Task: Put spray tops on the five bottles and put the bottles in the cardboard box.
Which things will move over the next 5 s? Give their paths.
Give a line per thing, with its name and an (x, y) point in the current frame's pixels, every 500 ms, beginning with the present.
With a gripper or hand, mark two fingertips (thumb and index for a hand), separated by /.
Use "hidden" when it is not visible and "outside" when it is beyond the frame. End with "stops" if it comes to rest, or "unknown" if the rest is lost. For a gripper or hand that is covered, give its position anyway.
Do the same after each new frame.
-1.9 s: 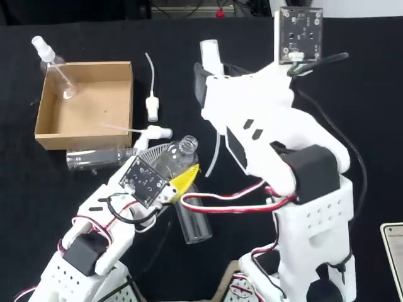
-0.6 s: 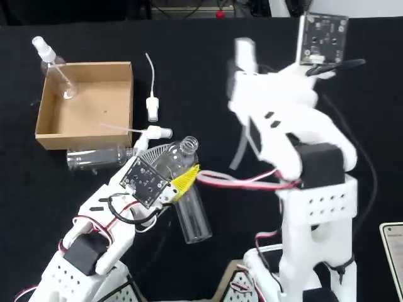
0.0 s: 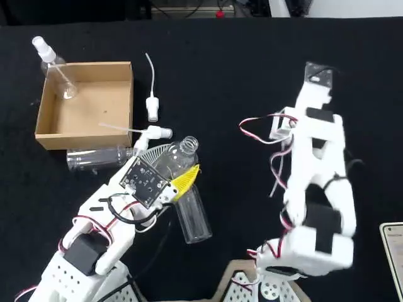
white spray top: (283, 144) (276, 150) (271, 156) (272, 157) (272, 158) (271, 155) (265, 125) (250, 85) (231, 69) (223, 73) (221, 85)
right gripper: (280, 137)/(293, 137) (272, 142)/(286, 142) (266, 147)/(280, 148) (265, 150)/(281, 151) (265, 151)/(283, 153) (263, 148)/(280, 150) (258, 114)/(275, 115) (242, 71)/(263, 73) (219, 55)/(244, 59) (211, 60)/(235, 63) (207, 73)/(234, 74)

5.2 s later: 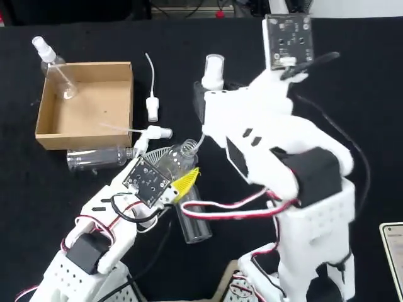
white spray top: (210, 93) (209, 111) (188, 141) (188, 143) (189, 145) (189, 145) (181, 135) (86, 90) (77, 63) (87, 49) (96, 36)
clear plastic bottle: (171, 167) (172, 169) (172, 169) (171, 167) (171, 166) (171, 166) (151, 160) (94, 112) (94, 88) (101, 76) (106, 67)
left gripper: (173, 147)/(200, 167) (174, 148)/(200, 169) (174, 148)/(200, 169) (174, 146)/(200, 167) (173, 145)/(200, 165) (173, 145)/(200, 165) (162, 136)/(192, 155) (81, 98)/(118, 96) (78, 76)/(110, 70) (87, 64)/(116, 58) (94, 54)/(120, 48)
right gripper: (196, 82)/(221, 82) (197, 103)/(220, 106) (176, 136)/(200, 128) (189, 124)/(211, 115) (202, 111)/(222, 103) (194, 105)/(223, 97) (207, 86)/(238, 78) (237, 107)/(256, 103) (234, 130)/(247, 129) (232, 133)/(244, 132) (232, 132)/(244, 132)

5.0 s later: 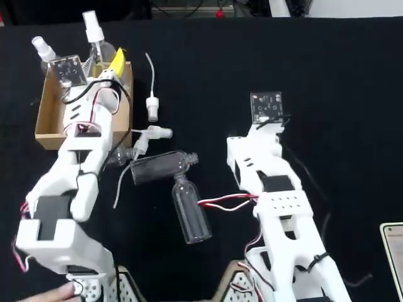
white spray top: (96, 36) (95, 43) (93, 43) (98, 46) (106, 50) (109, 52) (111, 53) (111, 54) (114, 60) stops
clear plastic bottle: (106, 67) (105, 71) (104, 70) (107, 71) (113, 74) (115, 75) (116, 76) (116, 77) (119, 83) stops
white spray top: (149, 131) (150, 131) (150, 130) (152, 125) (156, 118) (156, 118) (155, 119) (150, 117) stops
left gripper: (94, 54)/(120, 48) (93, 58)/(119, 52) (92, 57)/(116, 51) (94, 59)/(119, 53) (100, 63)/(126, 58) (102, 64)/(129, 60) (103, 65)/(131, 62) (103, 65)/(133, 62) (104, 65)/(139, 63) (98, 64)/(135, 61) (94, 67)/(131, 64)
human hand: (79, 300)/(72, 288) (68, 291)/(62, 275) (63, 295)/(73, 274) (73, 299)/(88, 277) (91, 300)/(102, 280) (93, 300)/(104, 282) (91, 299)/(103, 283) (88, 299)/(102, 282) (79, 301)/(96, 283) (69, 301)/(79, 290) (63, 301)/(69, 294)

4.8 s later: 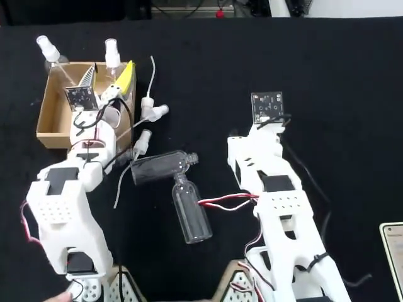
left gripper: (95, 64)/(132, 60) (93, 73)/(131, 70) (79, 93)/(103, 90) (79, 106)/(93, 103) (93, 109)/(106, 107) (98, 106)/(111, 103) (98, 106)/(111, 103) (105, 109)/(117, 106) (111, 108)/(123, 106) (113, 104)/(124, 101) (113, 103)/(125, 101)

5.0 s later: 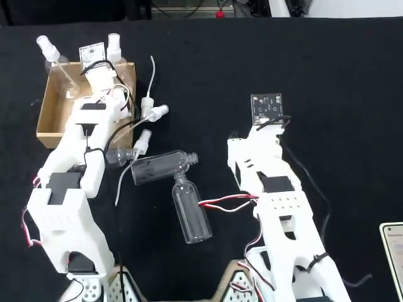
left gripper: (113, 103)/(125, 101) (113, 106)/(124, 103) (113, 105)/(124, 102) (114, 100)/(125, 98) (114, 101)/(125, 98) (114, 101)/(125, 98) (113, 100)/(124, 97) (110, 99)/(121, 96) (107, 98)/(119, 95) (111, 112)/(120, 107) (123, 148)/(127, 139)
human hand: outside outside (102, 299)/(62, 298) (101, 294)/(61, 294) (101, 293)/(62, 294) (100, 292)/(61, 294) (93, 295)/(56, 296) (85, 301)/(50, 299) outside outside outside

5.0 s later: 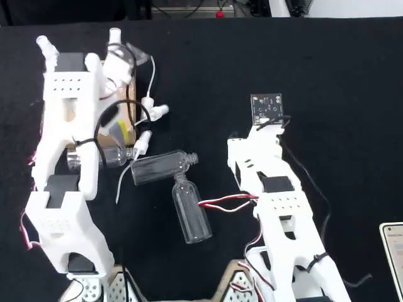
left gripper: (123, 148)/(127, 139) (134, 148)/(140, 140) (146, 148)/(154, 141) (156, 148)/(165, 143) (158, 146)/(165, 143) (148, 136)/(159, 133) (142, 138)/(155, 139) (140, 139)/(157, 141) (141, 141)/(157, 144) (145, 143)/(155, 144) (169, 149)/(176, 145)

